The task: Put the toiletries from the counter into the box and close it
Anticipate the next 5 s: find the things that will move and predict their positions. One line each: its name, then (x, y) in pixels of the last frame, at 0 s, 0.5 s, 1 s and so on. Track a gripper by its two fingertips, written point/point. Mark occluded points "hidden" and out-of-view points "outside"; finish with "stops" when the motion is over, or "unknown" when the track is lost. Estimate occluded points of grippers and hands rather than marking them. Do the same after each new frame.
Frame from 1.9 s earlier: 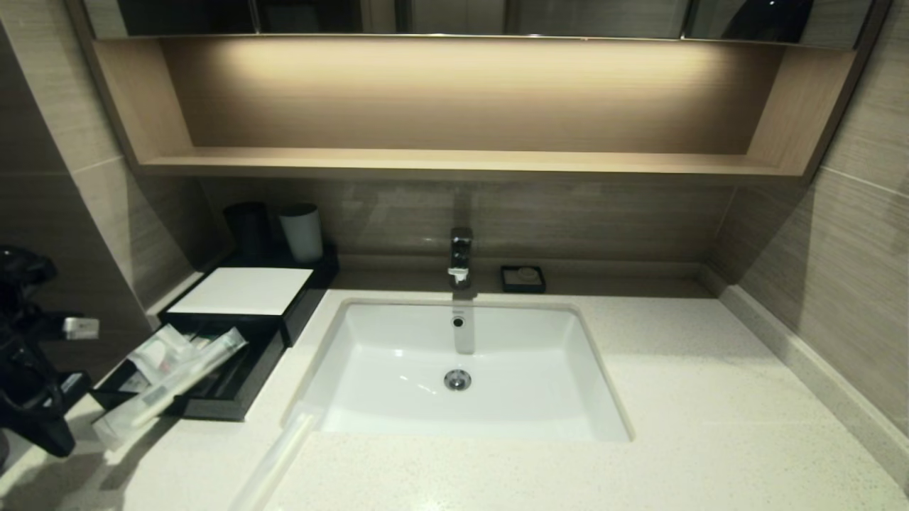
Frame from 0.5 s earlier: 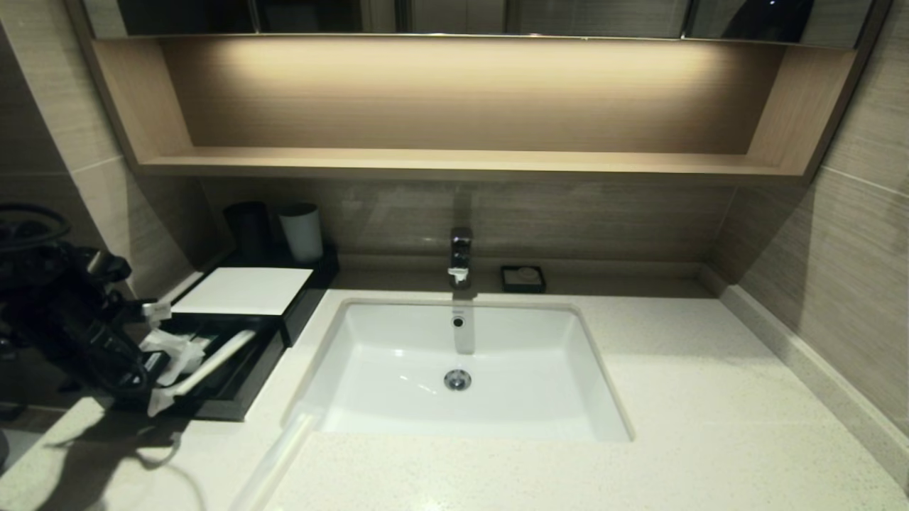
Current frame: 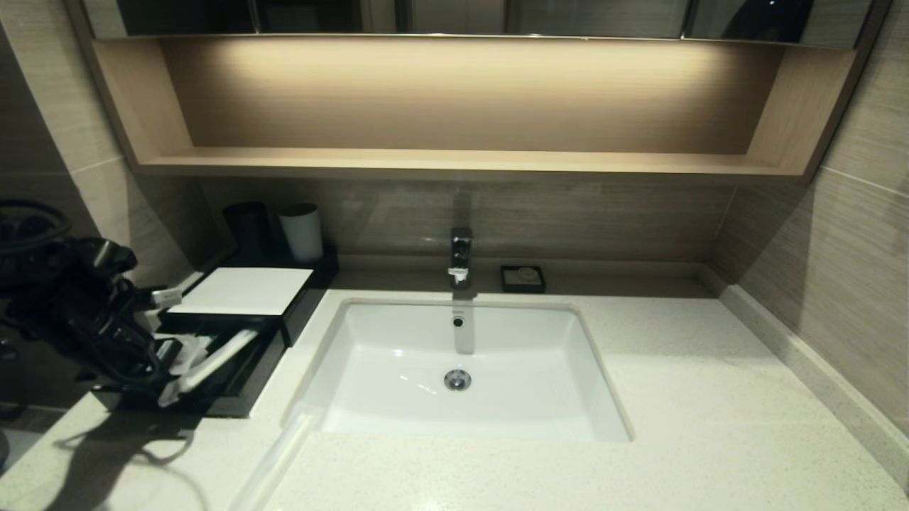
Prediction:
wrapped toothbrush: (273, 467) (273, 467) (273, 467) (273, 467) (273, 467) (273, 467) (273, 467) (274, 466) (276, 465) (278, 464) (215, 409)
robot's left gripper: (175, 397)/(177, 397) (157, 393)/(159, 393) (115, 400)/(117, 400) (151, 484)/(152, 485) (212, 492)/(229, 508) (212, 495)/outside outside (199, 505)/outside outside outside (183, 452)/(185, 453)

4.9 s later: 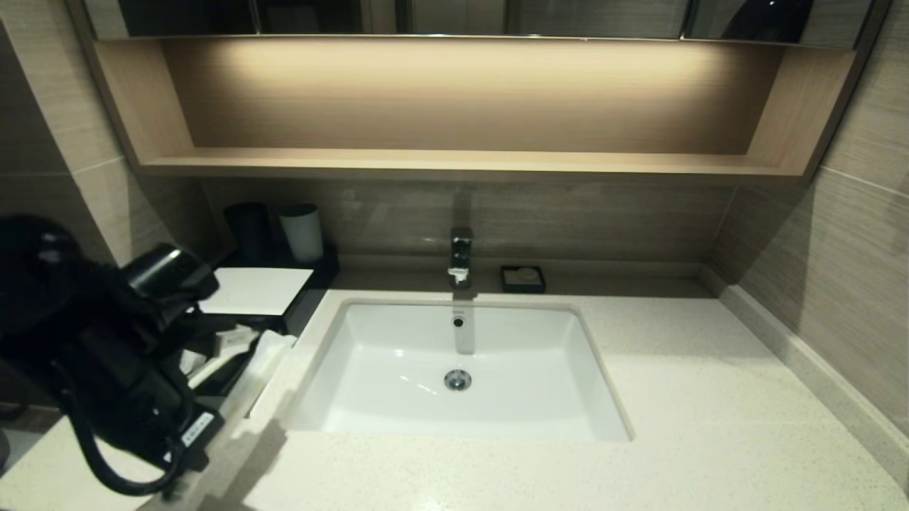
black box drawer: (196, 368) (196, 368) (196, 368) (196, 368) (196, 368) (196, 368) (196, 368) (202, 358) (206, 352) stops
wrapped white comb: (205, 369) (205, 369) (205, 369) (205, 369) (205, 369) (205, 369) (207, 369) (215, 364) (218, 360) stops
wrapped toothbrush: (230, 416) (123, 371) (94, 414) (113, 425) (134, 415) (155, 394) (176, 384) (187, 373) (187, 370) (182, 371) (180, 373)
small white toiletry packet: (169, 353) (169, 353) (169, 353) (169, 353) (171, 352) (174, 350) (187, 344) stops
robot's left gripper: (196, 465)/(198, 466) (101, 405)/(104, 405) (75, 446)/(78, 446) (79, 467)/(81, 468) (97, 457)/(99, 458) (126, 428)/(128, 429) (164, 415)/(166, 415) (177, 394)/(179, 394) (191, 381)/(193, 381) (172, 391)/(174, 391) (168, 390)/(174, 390)

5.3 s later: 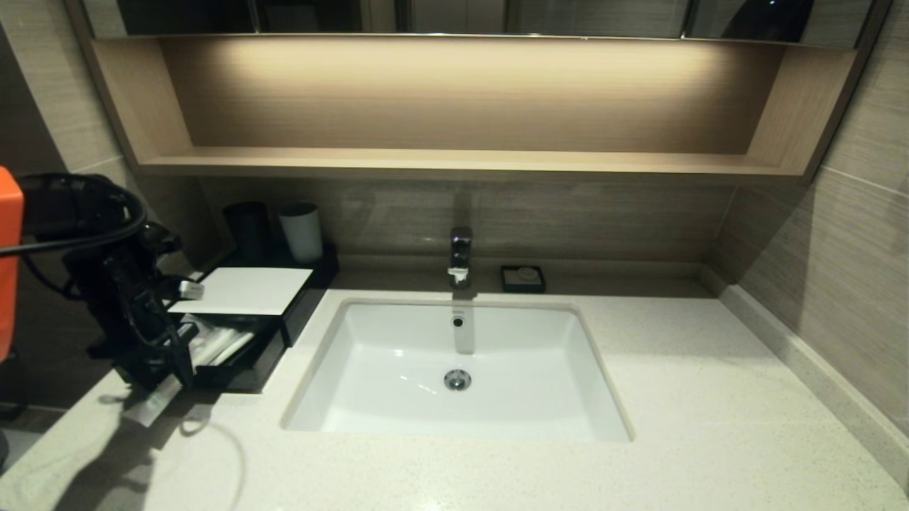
wrapped toothbrush: (179, 373) (181, 373) (182, 375) (182, 375) (182, 375) (183, 374) (192, 366) (200, 359) (204, 356) stops
robot's left gripper: (153, 389)/(188, 389) (104, 395)/(167, 393) (29, 446)/(40, 446) (72, 437)/(75, 437) (110, 434)/(112, 434) (118, 438)/(119, 438) (148, 421)/(149, 421) (168, 410)/(170, 410) (174, 396)/(175, 396) (173, 387)/(175, 387) (179, 380)/(181, 380)

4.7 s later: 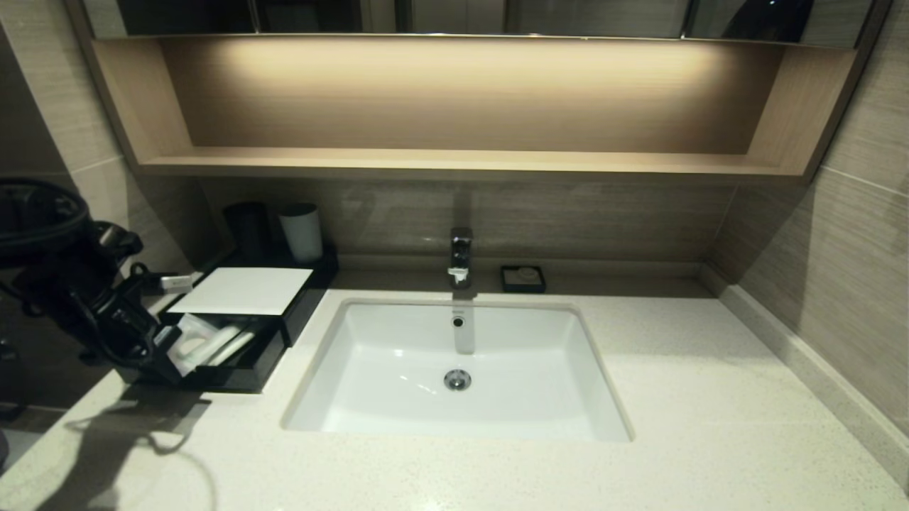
robot's left gripper: (175, 385)/(176, 385) (182, 377)/(183, 377) (186, 371)/(188, 371) (170, 366)/(172, 366) (91, 420)/(93, 419) (88, 422)/(90, 422) (136, 390)/(137, 390) (163, 361)/(164, 361) (169, 356)/(171, 356) (162, 365)/(164, 365) (155, 364)/(156, 364)

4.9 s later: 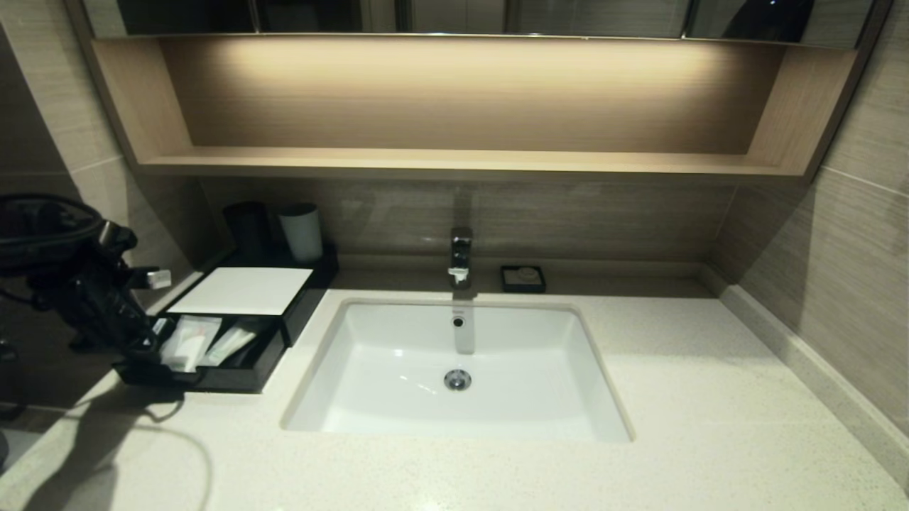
black box drawer: (209, 348) (209, 348) (209, 348) (209, 348) (209, 348) (209, 348) (209, 348) (209, 348) (210, 347) (223, 330) (233, 317)
wrapped white comb: (223, 352) (223, 352) (223, 352) (223, 352) (223, 352) (223, 352) (223, 352) (223, 352) (224, 351) (234, 334) hidden
small white toiletry packet: (190, 343) (191, 343) (191, 343) (194, 345) (194, 347) (189, 345) (189, 345) (189, 345) (191, 344) (206, 332) hidden
robot's left gripper: (155, 367)/(157, 367) (169, 345)/(171, 345) (181, 338)/(182, 338) (183, 346)/(184, 346) (185, 350)/(186, 350) (146, 345)/(148, 345) (98, 404)/(100, 404) (121, 411)/(123, 411) (161, 385)/(163, 385) (174, 355)/(175, 355) (192, 338)/(193, 338)

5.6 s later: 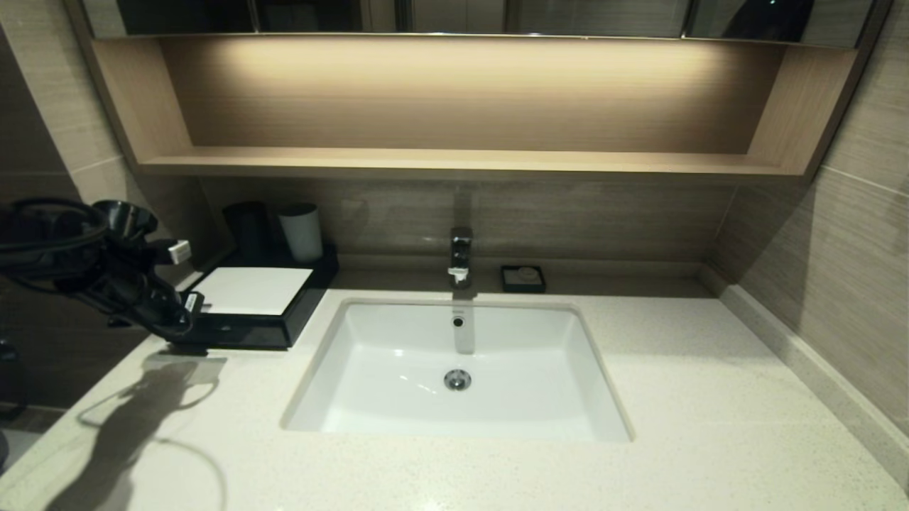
robot's left gripper: (192, 332)/(193, 332) (156, 346)/(157, 346) (165, 352)/(167, 352) (178, 343)/(180, 343) (183, 330)/(184, 330) (174, 333)/(176, 333) (129, 390)/(131, 390) outside outside outside outside

